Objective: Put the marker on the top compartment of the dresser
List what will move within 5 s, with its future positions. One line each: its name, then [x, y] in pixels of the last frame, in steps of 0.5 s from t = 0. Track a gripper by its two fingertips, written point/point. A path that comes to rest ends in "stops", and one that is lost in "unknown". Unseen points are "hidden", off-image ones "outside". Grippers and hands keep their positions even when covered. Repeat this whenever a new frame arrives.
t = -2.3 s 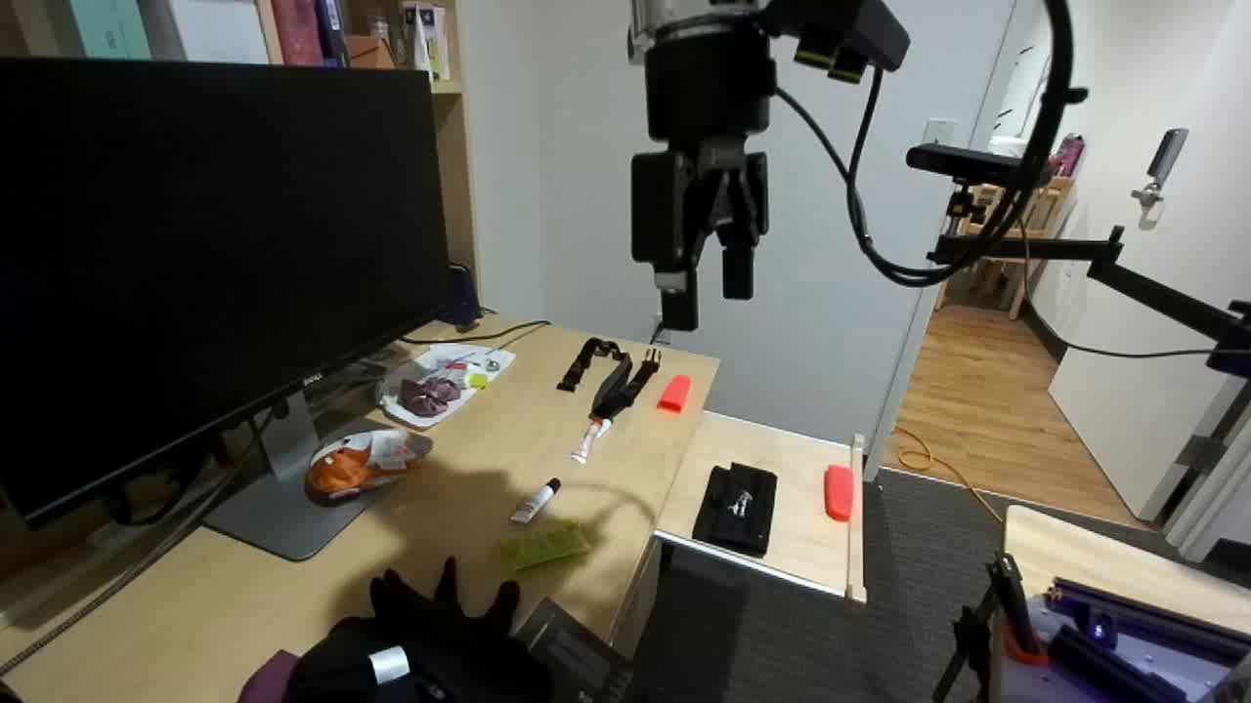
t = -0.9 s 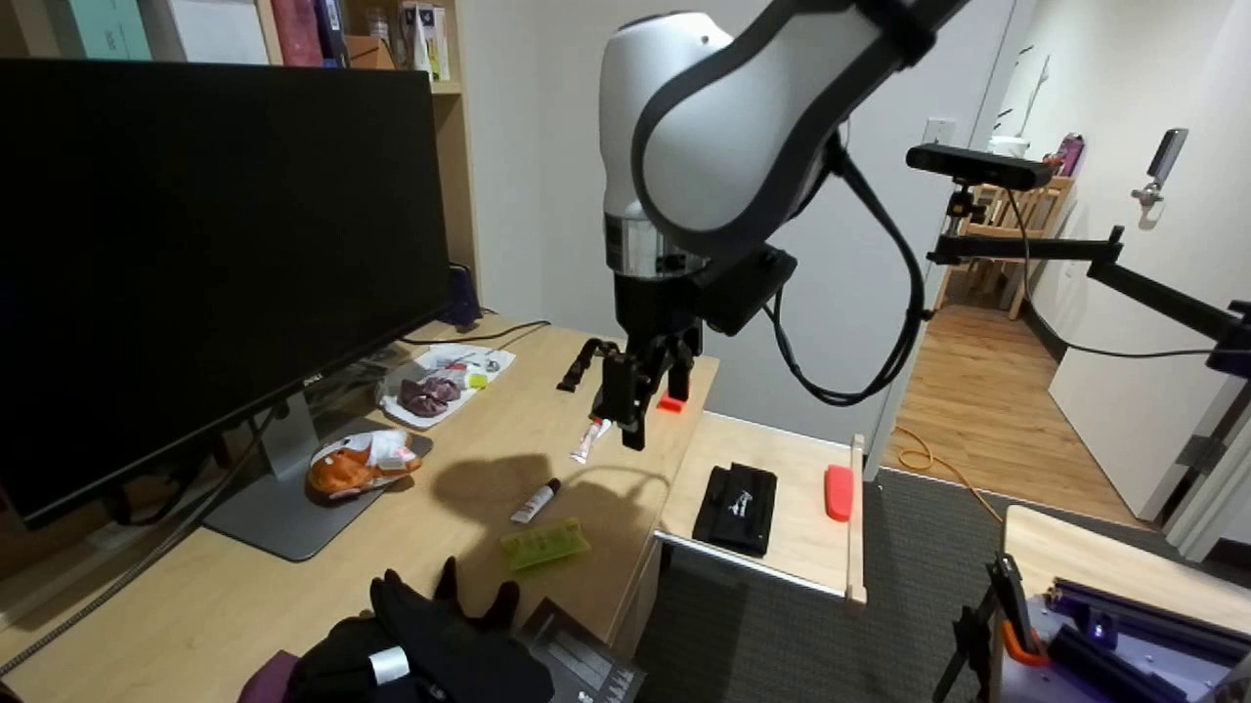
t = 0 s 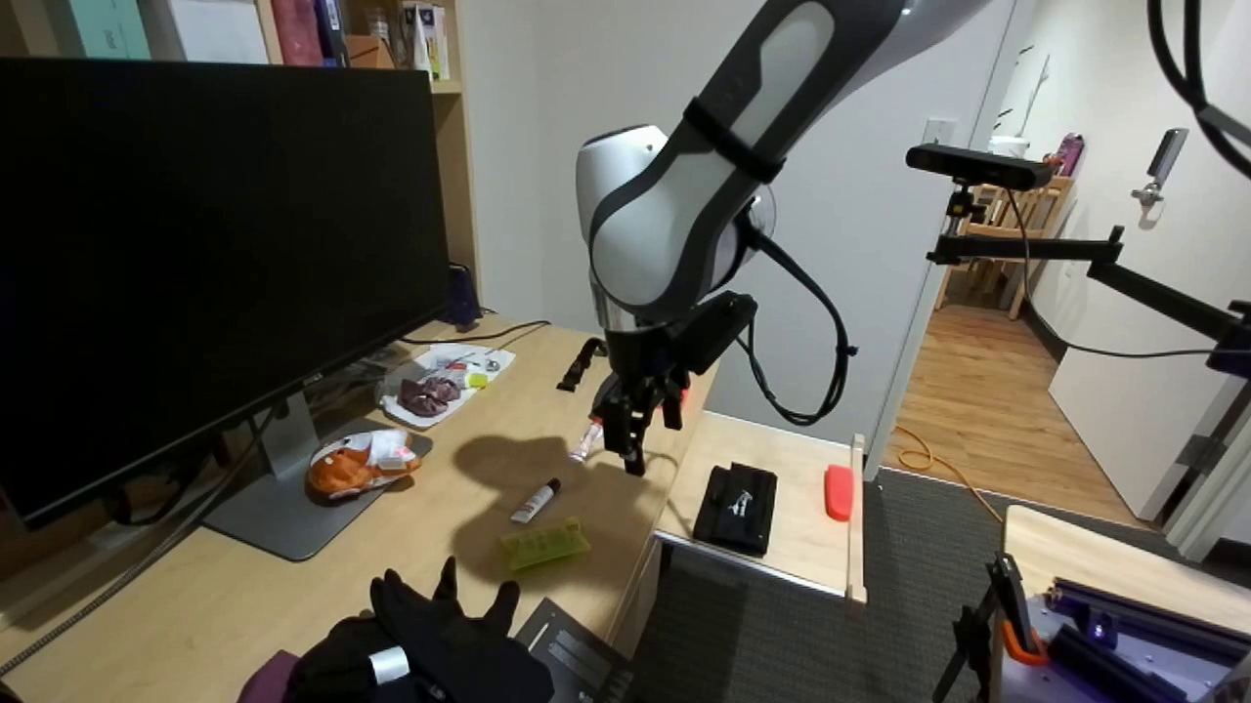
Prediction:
gripper: [673, 429]/[638, 470] [672, 436]/[625, 473] [651, 469]/[581, 491] [640, 470]/[566, 483] [611, 454]/[538, 451] [595, 485]/[524, 481] [590, 491]/[530, 474] [584, 500]/[528, 480] [579, 496]/[533, 477] [564, 489]/[544, 481] [559, 487]/[547, 482]

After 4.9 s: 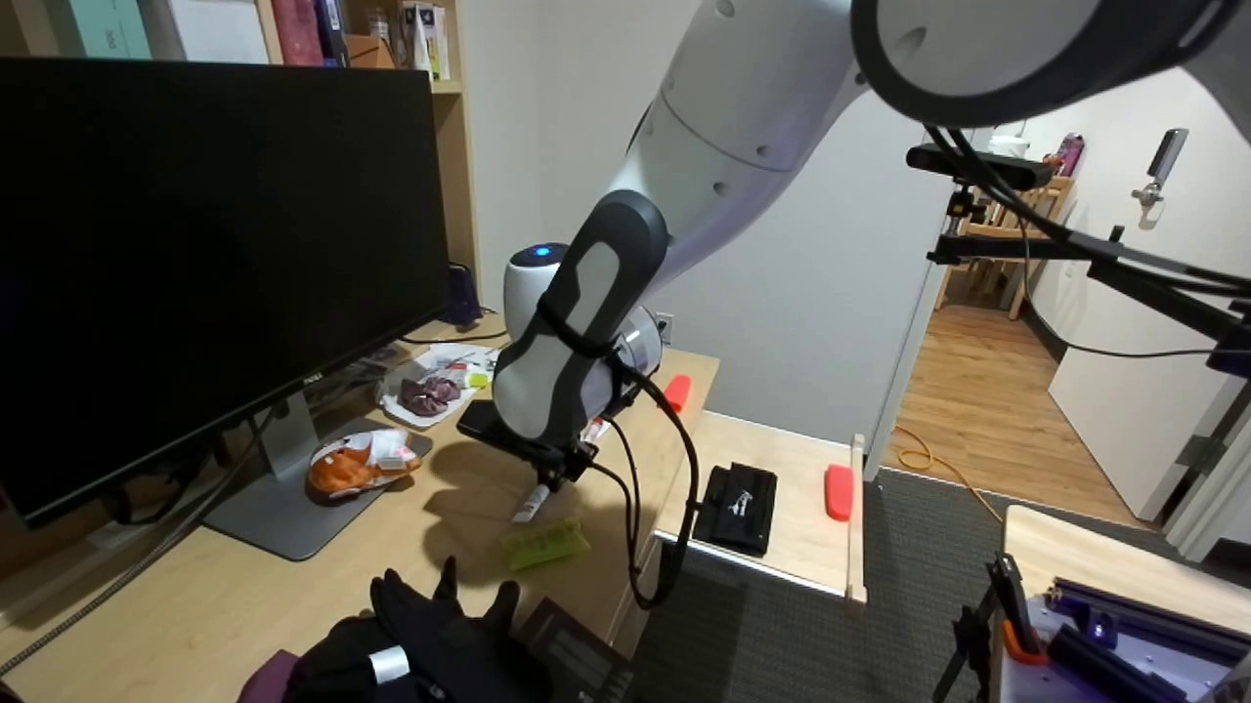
white marker with black cap: [536, 500] [554, 483] [614, 476] [674, 493] [694, 494] stops
gripper: [559, 487]/[547, 482] [568, 469]/[557, 465] [632, 451]/[618, 448] [690, 470]/[675, 469] [737, 454]/[722, 452] [754, 460]/[711, 456] [715, 447]/[652, 438] [665, 431]/[598, 433] [665, 441]/[598, 449] [665, 441]/[597, 447] [641, 477]/[569, 476]

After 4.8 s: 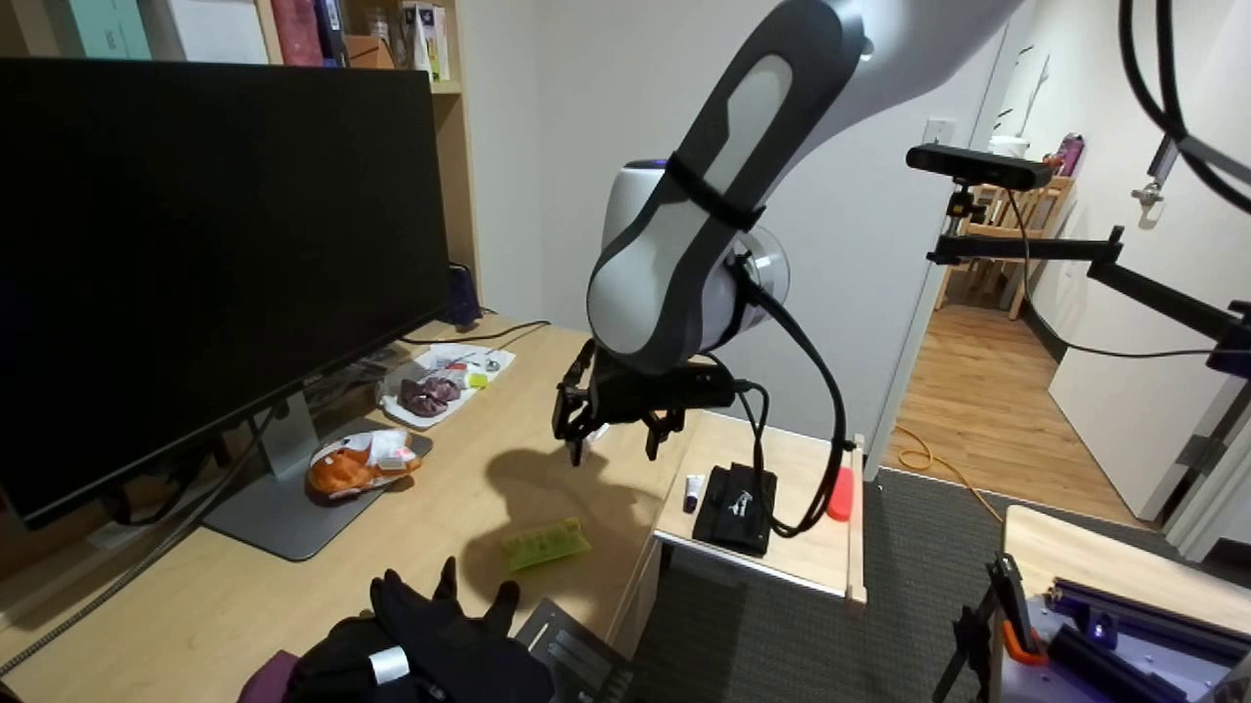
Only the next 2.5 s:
gripper: [648, 455]/[580, 460] [632, 500]/[560, 488] [639, 507]/[569, 490] [637, 540]/[578, 508] [603, 545]/[561, 502] [581, 558]/[547, 512]

